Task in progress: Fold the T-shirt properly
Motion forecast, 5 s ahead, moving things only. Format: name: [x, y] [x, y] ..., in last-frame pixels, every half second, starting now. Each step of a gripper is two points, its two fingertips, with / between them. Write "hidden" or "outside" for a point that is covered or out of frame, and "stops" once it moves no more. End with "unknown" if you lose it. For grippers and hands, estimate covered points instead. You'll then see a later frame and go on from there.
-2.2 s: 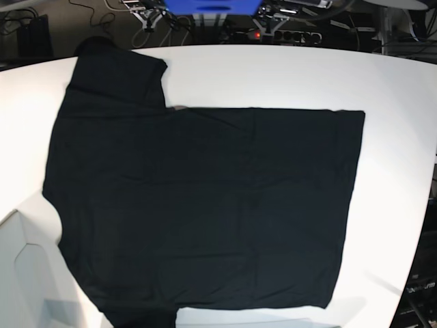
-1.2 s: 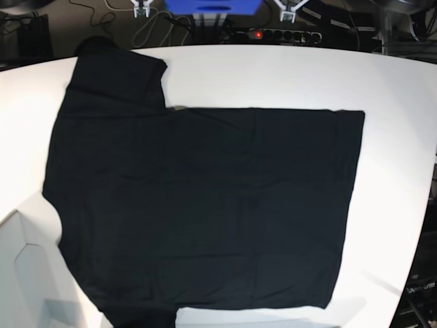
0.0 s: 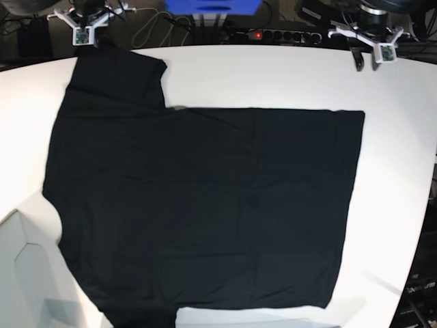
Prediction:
black T-shirt: [194, 198] [194, 198] [194, 198] [194, 198] [194, 198] [194, 197] [194, 197] [193, 197] [192, 194] [193, 187] [195, 174]
robot's left gripper: [371, 67]/[356, 67] [385, 110]/[364, 116] [372, 111]/[351, 119] [364, 117]/[345, 122] [353, 120]/[353, 120] [350, 115]/[349, 115] [350, 115]/[349, 115] [350, 114]/[349, 114] [356, 112]/[355, 112] [359, 102]/[358, 102] [356, 80]/[355, 80]
robot's right gripper: [98, 45]/[94, 45] [103, 68]/[83, 70] [103, 72]/[84, 74] [103, 72]/[84, 75] [102, 72]/[83, 74] [87, 91]/[66, 91] [79, 90]/[60, 89] [89, 91]/[87, 91] [68, 92]/[67, 93] [66, 82]/[65, 82] [62, 60]/[61, 60]

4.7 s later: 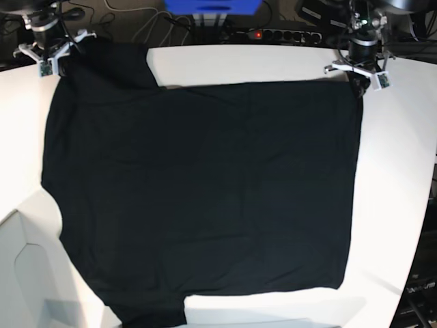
black T-shirt: [193, 182] [196, 169] [196, 180] [200, 195] [201, 201] [202, 204] [203, 206] stops
robot's left gripper: [357, 93]/[356, 93] [365, 79]/[364, 79] [376, 114]/[375, 114] [378, 142]/[377, 142] [371, 153]/[370, 153] [372, 165]/[371, 166] [370, 169]/[370, 170] [369, 173]/[369, 174] [375, 175]/[358, 185] [371, 152]/[354, 162] [371, 139]/[354, 150]
robot's right gripper: [66, 73]/[64, 73] [62, 57]/[61, 58] [59, 106]/[58, 106] [64, 156]/[63, 156] [61, 177]/[60, 177] [68, 194]/[67, 194] [79, 212]/[78, 212] [85, 212]/[84, 212] [86, 210]/[74, 211] [81, 202]/[68, 204] [79, 188]/[65, 190]

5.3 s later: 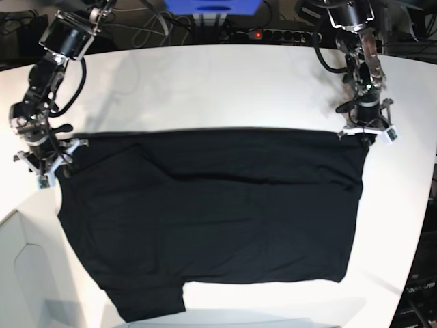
black T-shirt: [204, 207] [203, 206] [206, 205] [204, 206] [201, 219] [200, 200] [197, 154] [197, 146] [197, 142] stops
robot's left gripper: [365, 144]/[362, 146] [364, 144]/[363, 145] [368, 137]/[367, 138] [381, 145]/[380, 145] [386, 163]/[385, 163] [377, 128]/[376, 129] [371, 88]/[370, 89] [370, 77]/[369, 78] [382, 74]/[365, 84] [395, 118]/[375, 130] [406, 179]/[388, 193]
robot's right gripper: [70, 174]/[57, 177] [58, 147]/[45, 148] [56, 148]/[54, 148] [39, 168]/[37, 169] [25, 197]/[23, 197] [27, 159]/[25, 159] [35, 94]/[33, 94] [31, 83]/[29, 83] [35, 85]/[15, 88] [42, 153]/[21, 157] [89, 223]/[71, 227]

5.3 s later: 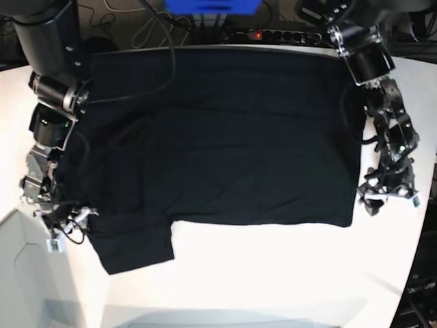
black T-shirt: [197, 142] [197, 142] [197, 142] [197, 142] [197, 142] [196, 142] [196, 142] [197, 136] [198, 124] [196, 114] [195, 111]
robot's left gripper: [390, 200]/[372, 213] [369, 211]/[350, 222] [363, 210]/[344, 218] [357, 210]/[350, 213] [345, 215]/[344, 215] [339, 223]/[338, 223] [353, 216]/[352, 216] [362, 210]/[361, 210] [371, 191]/[370, 191] [372, 163]/[371, 163] [361, 133]/[353, 136]
robot's right gripper: [90, 232]/[74, 232] [84, 223]/[67, 221] [84, 214]/[68, 212] [81, 213]/[76, 213] [82, 212]/[80, 212] [82, 212]/[81, 212] [84, 209]/[82, 209] [69, 204]/[67, 204] [56, 187]/[55, 187] [54, 164]/[52, 164] [57, 150]/[54, 151]

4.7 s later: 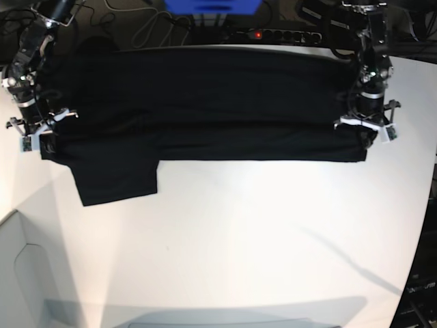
robot's left gripper: [365, 149]/[364, 149] [382, 134]/[366, 142] [374, 148]/[357, 156] [363, 159]/[361, 160] [364, 161]/[364, 162] [371, 161]/[370, 161] [372, 160]/[371, 161] [372, 161]/[371, 161] [372, 161]/[372, 162] [388, 170]/[387, 171] [384, 157]/[383, 157]
robot's right gripper: [56, 151]/[54, 152] [62, 150]/[49, 152] [65, 152]/[52, 153] [66, 152]/[52, 154] [65, 154]/[51, 155] [61, 174]/[46, 176] [84, 189]/[71, 192] [91, 183]/[78, 185] [96, 186]/[94, 186] [71, 198]/[69, 199] [60, 163]/[58, 163]

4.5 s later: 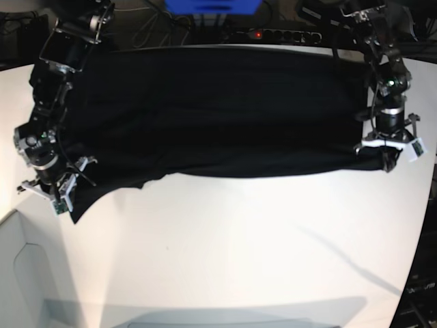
black T-shirt: [197, 115] [199, 109] [200, 102] [199, 99] [198, 98] [199, 98] [199, 101] [198, 105] [195, 108] [175, 111] [163, 112]
robot's left gripper: [388, 170]/[387, 170] [384, 159]/[384, 159] [380, 147]/[380, 147] [379, 136]/[378, 136] [374, 118]/[374, 118] [374, 111]/[371, 113] [382, 102]/[361, 111] [361, 105]/[348, 110] [355, 109]/[352, 110] [300, 119]/[297, 120] [214, 121]/[210, 120]
robot's right gripper: [72, 197]/[70, 198] [64, 164]/[62, 164] [49, 117]/[48, 117] [53, 85]/[51, 86] [45, 84]/[43, 84] [61, 82]/[54, 83] [61, 93]/[44, 96] [66, 106]/[50, 108] [75, 108]/[60, 109] [79, 112]/[63, 114] [80, 113]/[64, 115]

